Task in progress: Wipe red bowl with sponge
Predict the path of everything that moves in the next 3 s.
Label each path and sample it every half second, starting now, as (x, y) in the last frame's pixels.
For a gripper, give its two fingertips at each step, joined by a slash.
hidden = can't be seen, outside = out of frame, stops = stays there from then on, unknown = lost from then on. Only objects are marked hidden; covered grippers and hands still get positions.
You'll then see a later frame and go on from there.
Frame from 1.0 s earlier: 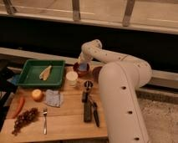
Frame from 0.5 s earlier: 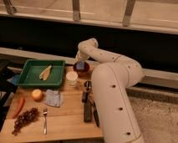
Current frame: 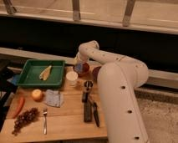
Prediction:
blue sponge: (79, 68) (83, 66) (80, 65) (80, 69) (84, 65) (78, 66) (82, 66)
robot's right gripper: (80, 62)/(81, 62) (85, 61)/(86, 61) (82, 59)/(83, 59) (81, 63)/(82, 63) (85, 60)/(86, 59) (80, 60)/(81, 60) (84, 63)/(85, 62)

